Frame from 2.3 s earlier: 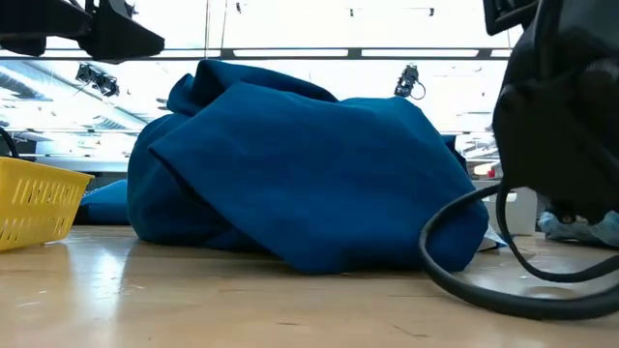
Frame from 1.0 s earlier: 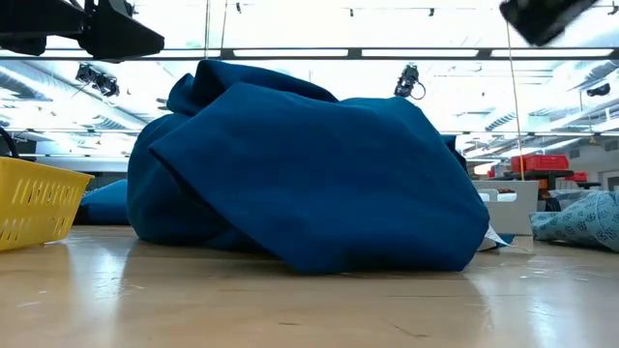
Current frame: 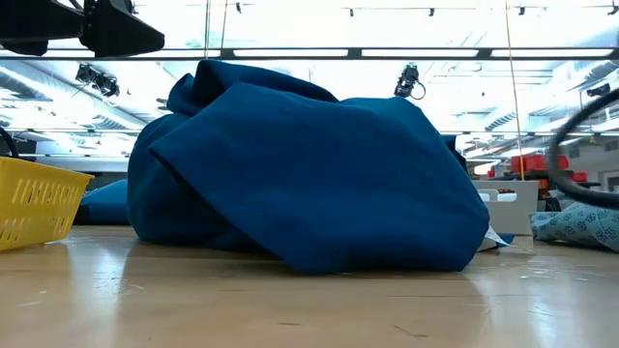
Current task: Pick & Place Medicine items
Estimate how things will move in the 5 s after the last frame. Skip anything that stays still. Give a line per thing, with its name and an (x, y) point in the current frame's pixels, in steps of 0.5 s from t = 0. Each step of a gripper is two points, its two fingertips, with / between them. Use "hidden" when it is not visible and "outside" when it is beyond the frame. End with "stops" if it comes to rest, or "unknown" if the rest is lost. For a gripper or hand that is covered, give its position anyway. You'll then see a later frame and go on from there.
light blue patterned cloth: (592, 221) (595, 219) (596, 215) (575, 189) (525, 131) (462, 87) (382, 63) (356, 114) hidden hidden hidden
robot's left gripper: (163, 40)/(83, 27) (163, 42)/(83, 30) (164, 43)/(88, 31) (164, 43)/(88, 29) (164, 44)/(87, 29) (160, 45)/(75, 21) (161, 48)/(80, 21) (168, 68)/(99, 48) (179, 85)/(120, 72) stops
robot's right gripper: outside outside outside outside outside (446, 73)/(450, 71) (398, 53)/(401, 50) (353, 96)/(354, 93) (356, 171)/(355, 168) (367, 204)/(366, 202) (363, 176)/(360, 161)

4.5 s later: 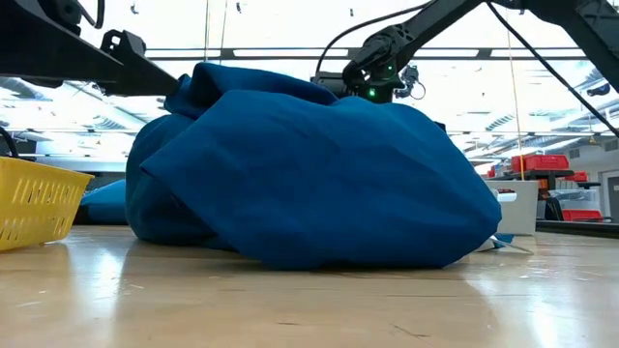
dark blue cloth: (308, 174) (308, 174) (308, 174) (308, 174) (308, 174) (372, 195) (474, 164) (474, 159) (472, 162) (455, 168) (411, 157)
robot's left gripper: (179, 87)/(120, 74) (178, 88)/(119, 74) (179, 88)/(120, 74) (169, 38)/(146, 26) outside outside outside outside outside outside outside
robot's right gripper: (367, 204)/(366, 202) (363, 176)/(360, 161) (348, 135)/(348, 122) (311, 85)/(311, 85) (256, 95)/(256, 95) (288, 221)/(288, 221) (431, 170)/(431, 170) outside outside (595, 198)/(595, 198) (479, 70)/(479, 70)

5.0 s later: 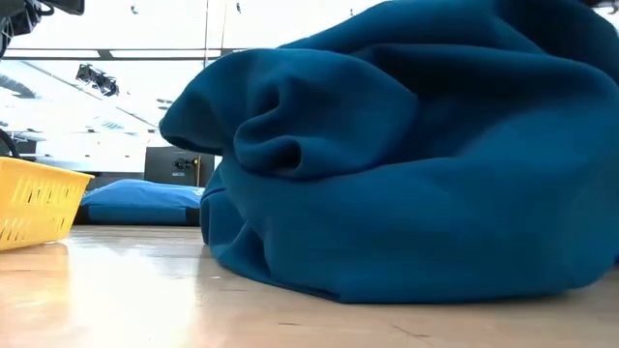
dark blue cloth: (411, 157) (413, 157) (445, 175) (497, 206) (513, 205) (513, 208) (492, 224) (476, 220) (464, 205) stops
robot's right gripper: (479, 70)/(479, 70) outside (305, 178)/(305, 178) outside outside outside outside (488, 202)/(488, 202) (411, 1)/(410, 1) outside outside

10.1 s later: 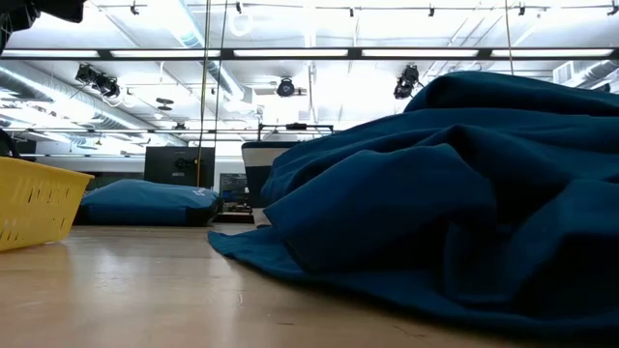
dark blue cloth: (462, 207) (462, 207) (462, 207) (459, 203) (446, 191) (450, 197) (450, 197) (450, 166) (398, 136) (373, 137) (391, 147)
robot's left gripper: outside outside (115, 6)/outside (115, 9)/outside (113, 8)/outside (110, 9)/outside stops
robot's right gripper: outside outside outside outside/(607, 210) (601, 252)/(545, 190) (609, 264)/(577, 222) (600, 256)/(576, 222) (559, 230)/(558, 228) outside outside (450, 130)/(441, 134)

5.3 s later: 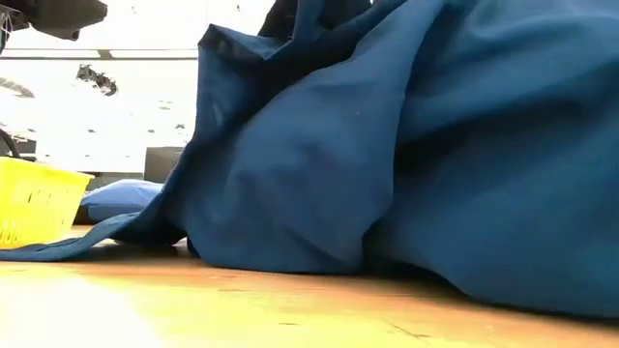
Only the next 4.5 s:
dark blue cloth: (401, 153) (404, 157) (406, 185) (397, 196) (387, 199) (387, 190) (375, 131) (362, 53) (339, 65) (334, 138)
robot's left gripper: (106, 9)/outside (106, 15)/outside (105, 16)/outside (104, 25)/outside (106, 27)/outside (110, 28)/outside stops
robot's right gripper: outside/(410, 44) outside (499, 124)/(470, 170) (434, 272)/(425, 291) (408, 299)/(408, 300) (372, 213)/(372, 215) (355, 29)/(356, 31) outside outside (346, 122)/(347, 121)

